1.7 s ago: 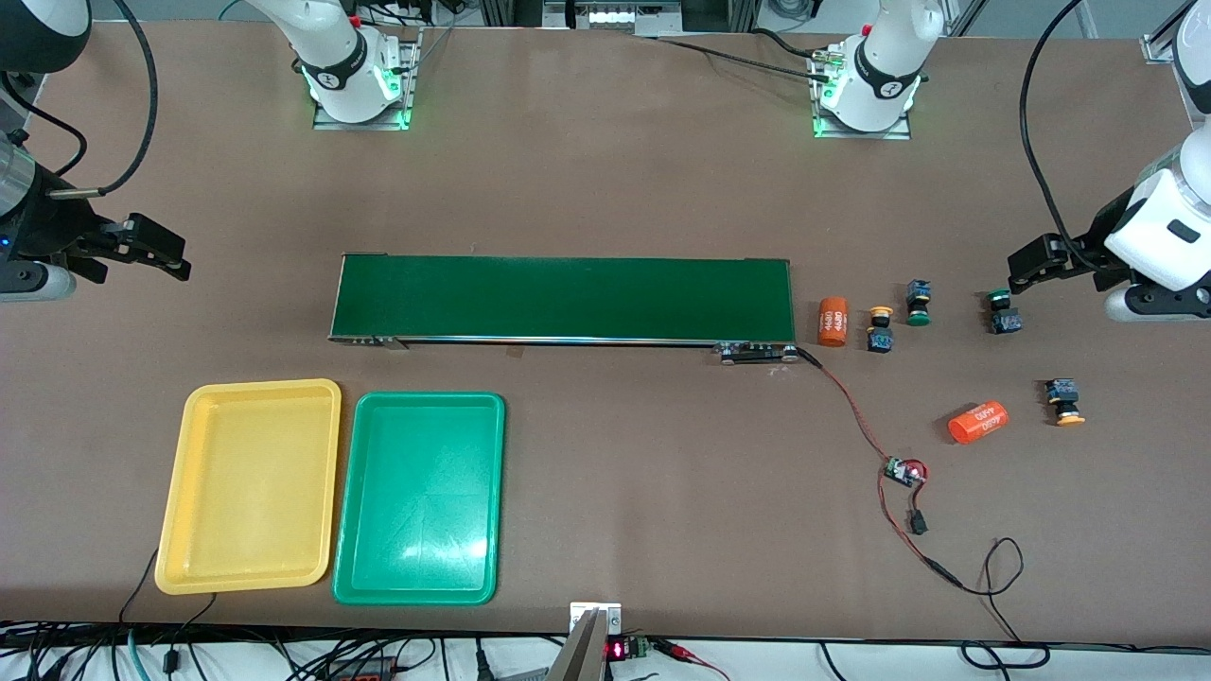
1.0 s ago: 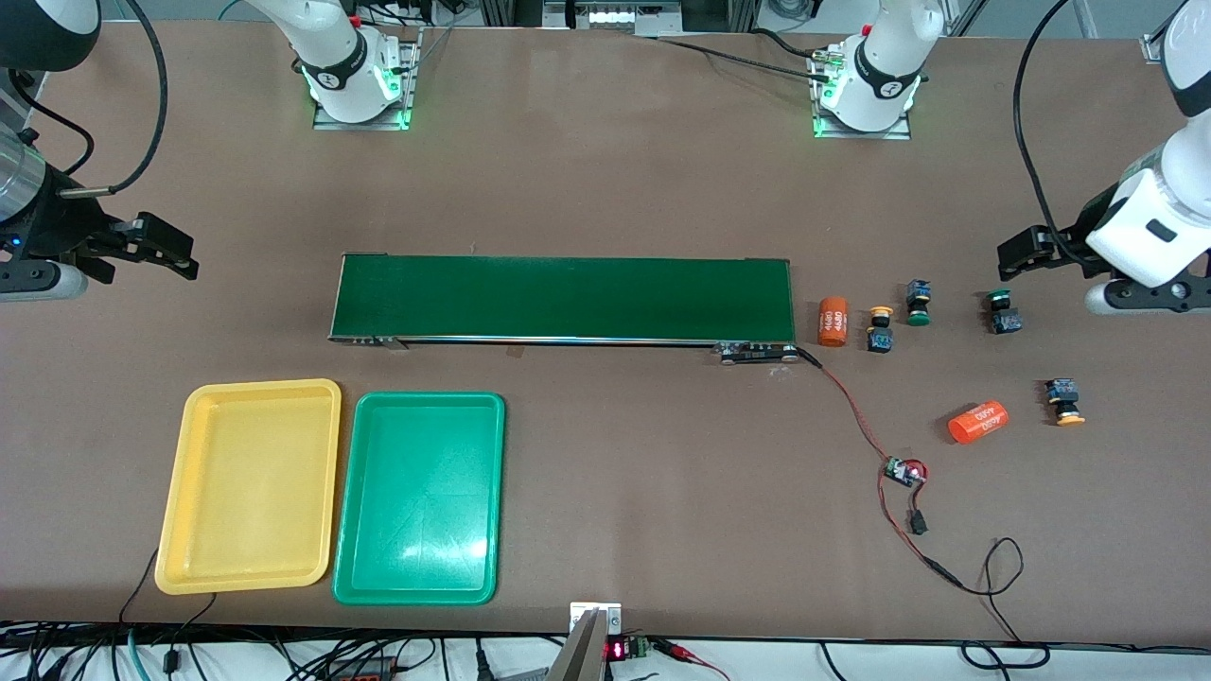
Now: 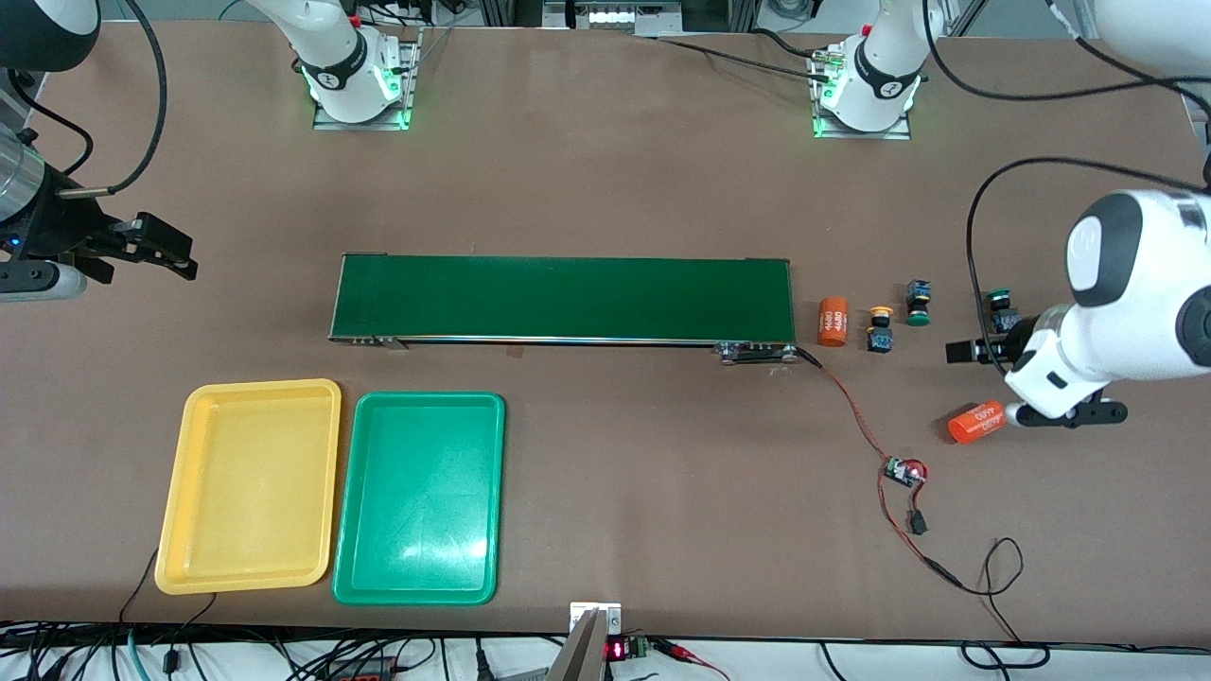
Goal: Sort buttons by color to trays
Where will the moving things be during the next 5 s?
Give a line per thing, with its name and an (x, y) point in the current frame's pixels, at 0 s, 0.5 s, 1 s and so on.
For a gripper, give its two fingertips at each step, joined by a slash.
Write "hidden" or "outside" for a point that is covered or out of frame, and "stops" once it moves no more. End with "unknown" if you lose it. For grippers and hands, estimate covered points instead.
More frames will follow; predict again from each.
orange cylinder: (978, 422) (978, 422) (978, 422) (978, 422) (978, 422) (978, 422) (972, 419) (928, 398) (904, 373) hidden hidden
robot's left gripper: (951, 356)/(1012, 352) (944, 393)/(997, 419) (959, 431)/(995, 478) (963, 426)/(989, 476) (966, 410)/(988, 458) (959, 402)/(978, 447) (956, 415)/(965, 441) (913, 387)/(917, 416) (886, 348)/(888, 378) (810, 315)/(807, 343) (776, 290)/(772, 318)

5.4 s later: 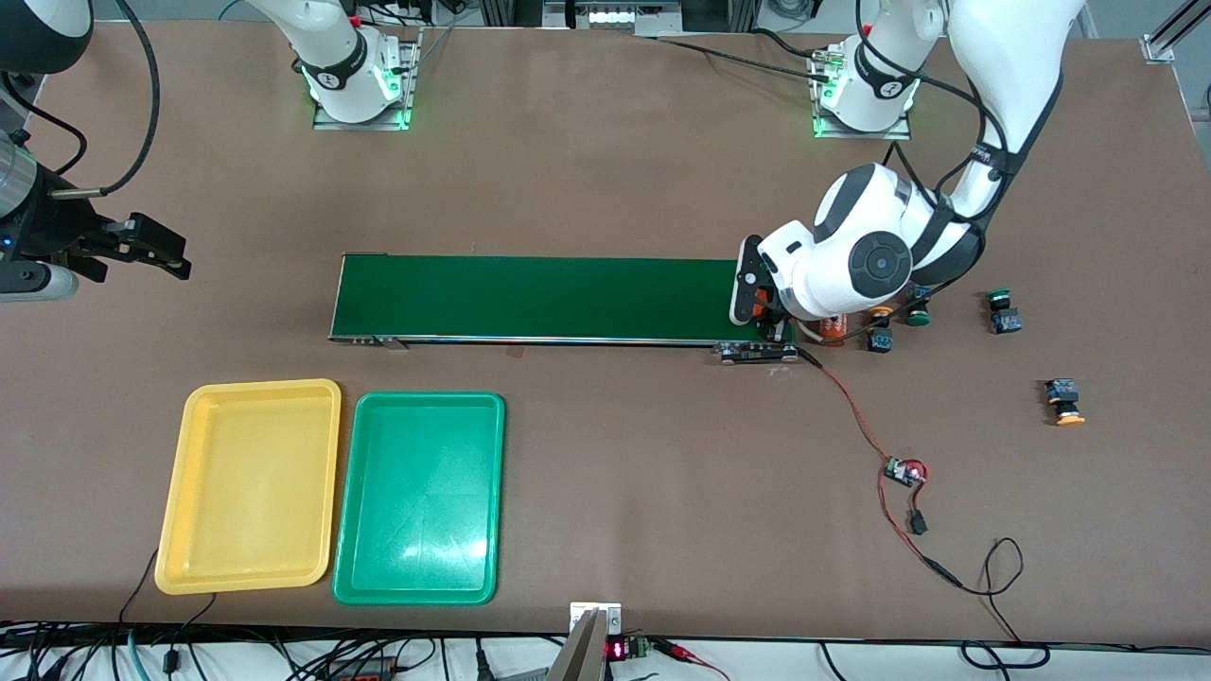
orange cylinder: (768, 303) (760, 299) (752, 293) (739, 292) (727, 291) (715, 289) (704, 289) (692, 289) (680, 289) (669, 289) (657, 289)
robot's left gripper: (759, 292)/(755, 319) (752, 289)/(747, 321) (755, 278)/(746, 329) (820, 303)/(817, 358) (893, 359)/(903, 417) (920, 368)/(942, 423) (904, 349)/(950, 382) (876, 342)/(923, 360) (863, 340)/(909, 354) (856, 326)/(896, 336) (856, 328)/(876, 334)

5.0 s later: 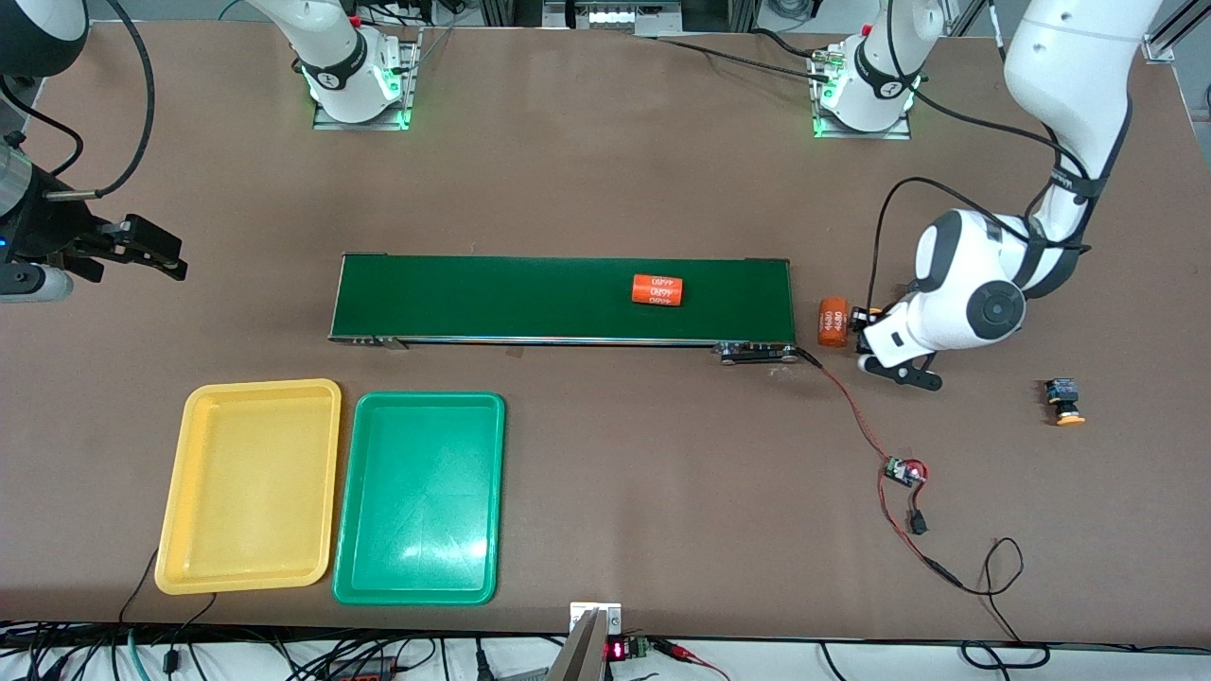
orange cylinder: (657, 289) (645, 289) (633, 289) (624, 289) (612, 289) (601, 289) (590, 289) (579, 289) (568, 289) (557, 289) (547, 288)
yellow push button: (869, 329) hidden hidden (735, 295) (721, 295) (710, 295) (699, 295) (687, 295) (676, 295) (667, 295) (655, 293)
yellow push button: (1063, 401) (1063, 401) (1063, 401) (1063, 401) (1063, 401) (1063, 401) (1063, 401) (1063, 401) (1062, 402) (1056, 403) (1000, 380)
robot's left gripper: (854, 328)/(875, 334) (792, 322)/(815, 331) (722, 290)/(744, 296) (760, 315)/(807, 322) (887, 346)/(941, 341) (986, 376)/(1040, 369) (1050, 394)/(1102, 389) (1048, 400)/(1098, 396) (1048, 405)/(1078, 403) (1042, 406)/(1064, 407) (986, 374)/(1010, 382)

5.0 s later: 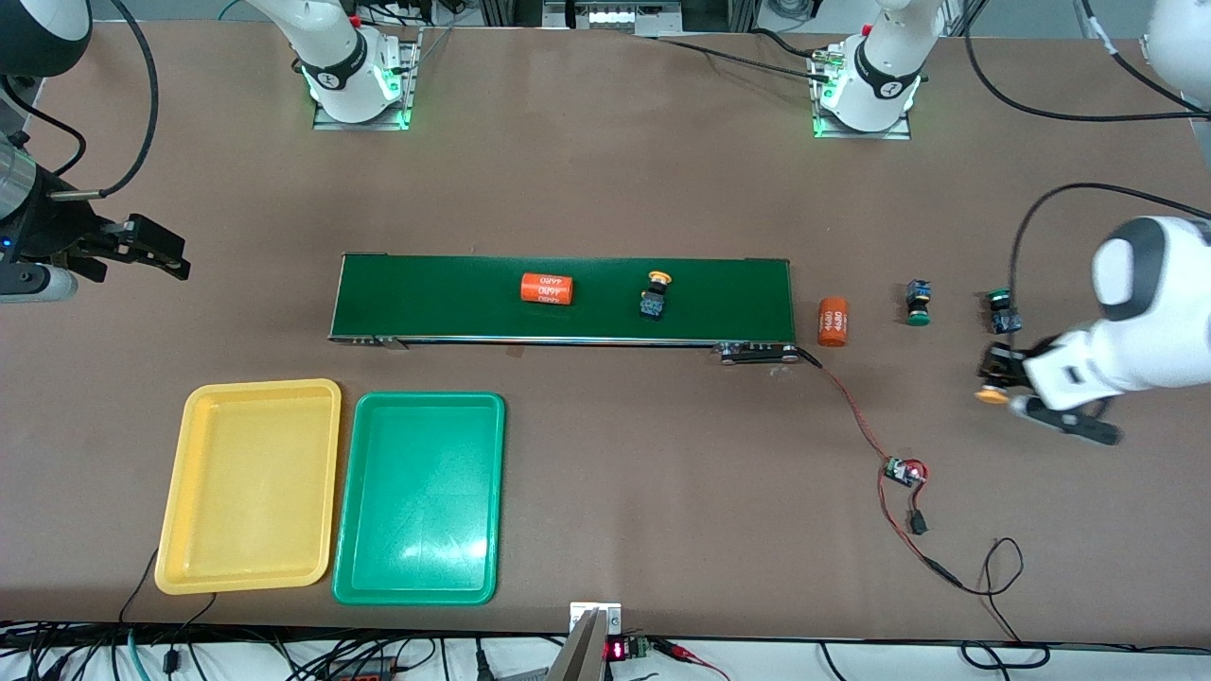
orange cylinder: (547, 288) (536, 288) (526, 288) (515, 288) (504, 288) (493, 288) (482, 288) (471, 288) (459, 288) (448, 287) (437, 286)
yellow push button: (655, 293) (644, 293) (633, 293) (622, 293) (611, 293) (600, 293) (589, 293) (577, 293) (566, 293) (556, 293) (544, 293)
yellow push button: (997, 378) (868, 345) (745, 314) (741, 311) (736, 307) (731, 305) (718, 305) (707, 305) (695, 305) (685, 305) (673, 305)
robot's left gripper: (979, 372)/(1003, 380) (785, 315)/(806, 328) (737, 316)/(758, 326) (727, 309)/(748, 316) (727, 300)/(754, 306) (759, 316)/(813, 325) (819, 333)/(869, 340) (829, 335)/(877, 345) (814, 326)/(858, 337) (820, 327)/(848, 333) (841, 344)/(864, 357)
robot's right gripper: (107, 275)/(183, 273) (107, 275)/(184, 273) (107, 275)/(184, 273) (107, 275)/(184, 273) (107, 275)/(184, 273) (108, 274)/(184, 273) (115, 271)/(190, 269) (137, 245)/(208, 243) (194, 213)/(259, 214) (240, 193)/(304, 197) (248, 198)/(311, 202)

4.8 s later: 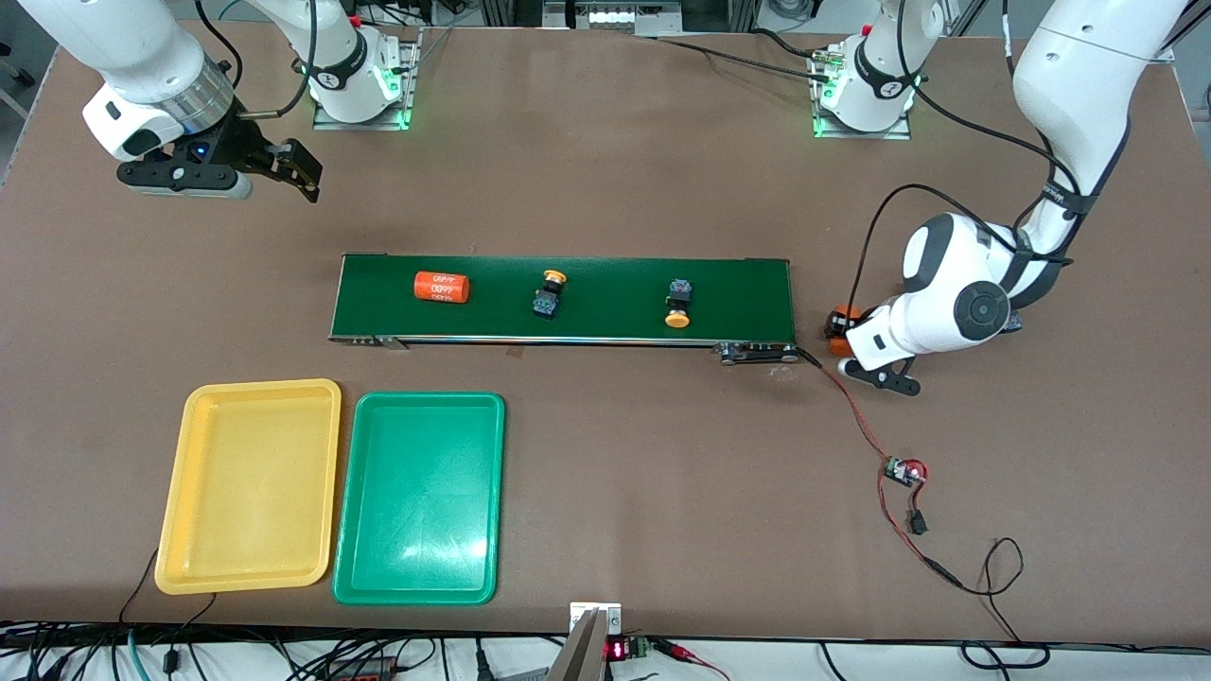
orange cylinder: (441, 286) (429, 286) (419, 286) (409, 286) (399, 286) (389, 286) (379, 286) hidden (350, 286) (339, 290) (328, 294)
orange cylinder: (844, 331) hidden (776, 308) (768, 301) (755, 296) (741, 293) (727, 290) (715, 288) (704, 291) (693, 292) (681, 293)
yellow push button: (549, 293) (537, 293) (527, 293) (516, 293) (505, 293) (494, 292) (483, 291) (471, 291) (460, 291) (450, 290) (441, 290)
yellow push button: (677, 305) (666, 305) (655, 303) (645, 303) (634, 303) (623, 303) (611, 303) (600, 303) (588, 303) (577, 303) (566, 303)
robot's left gripper: (830, 335)/(853, 343) (833, 337)/(851, 359) (773, 299)/(780, 325) (760, 288)/(760, 314) (749, 288)/(748, 317) (751, 282)/(750, 332) (880, 340)/(903, 389) (923, 333)/(965, 370) (923, 316)/(969, 337) (904, 298)/(948, 311) (898, 291)/(939, 301)
robot's right gripper: (247, 195)/(311, 198) (250, 201)/(313, 204) (263, 218)/(324, 221) (267, 226)/(329, 229) (275, 238)/(335, 241) (320, 262)/(378, 263) (350, 268)/(406, 273) (390, 272)/(443, 281) (420, 280)/(471, 285) (427, 290)/(473, 289) (417, 301)/(449, 299)

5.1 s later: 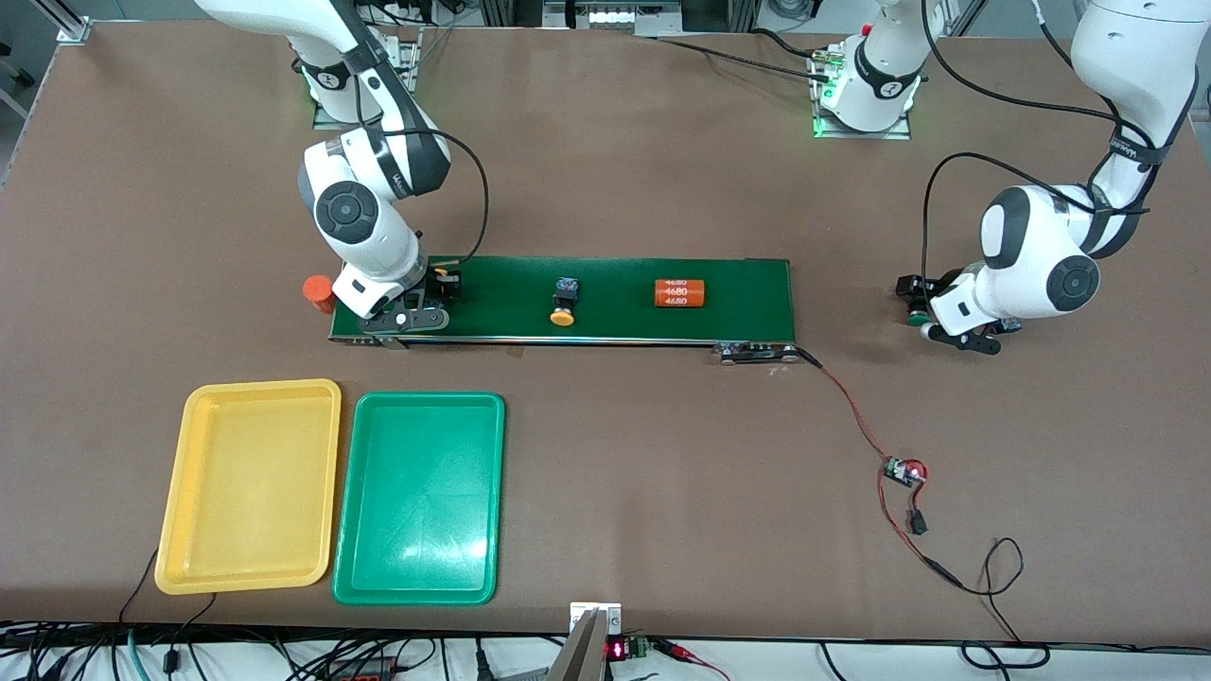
orange cylinder: (325, 295) (291, 294) (283, 293) (284, 293) (284, 293) (284, 293) (284, 293) hidden hidden (284, 293) (284, 293)
orange cylinder: (679, 293) (667, 293) (656, 293) (645, 293) (633, 293) (621, 291) (607, 291) (596, 291) (582, 291) (569, 291) (558, 293)
yellow push button: (439, 289) (416, 300) (329, 363) (273, 428) (265, 450) (274, 459) stops
yellow push button: (564, 303) (552, 303) (540, 301) (530, 301) (517, 301) (506, 301) (492, 301) (480, 301) (467, 301) (453, 301) (442, 302)
green push button: (918, 303) (912, 304) (883, 312) (797, 295) (745, 288) (721, 291) (711, 295) (700, 295) (686, 295) (674, 295) (662, 295)
robot's left gripper: (898, 291)/(934, 300) (902, 296)/(918, 300) (886, 306)/(903, 312) (779, 285)/(796, 289) (730, 274)/(747, 277) (707, 286)/(738, 292) (785, 301)/(836, 304) (899, 316)/(946, 307) (973, 325)/(1024, 312) (997, 336)/(1043, 324) (987, 326)/(1025, 317)
robot's right gripper: (415, 302)/(446, 300) (410, 315)/(432, 312) (310, 377)/(337, 373) (249, 447)/(276, 443) (245, 465)/(271, 460) (238, 464)/(296, 450) (274, 390)/(332, 387) (355, 326)/(409, 329) (399, 304)/(450, 308) (408, 298)/(458, 301) (418, 311)/(463, 309)

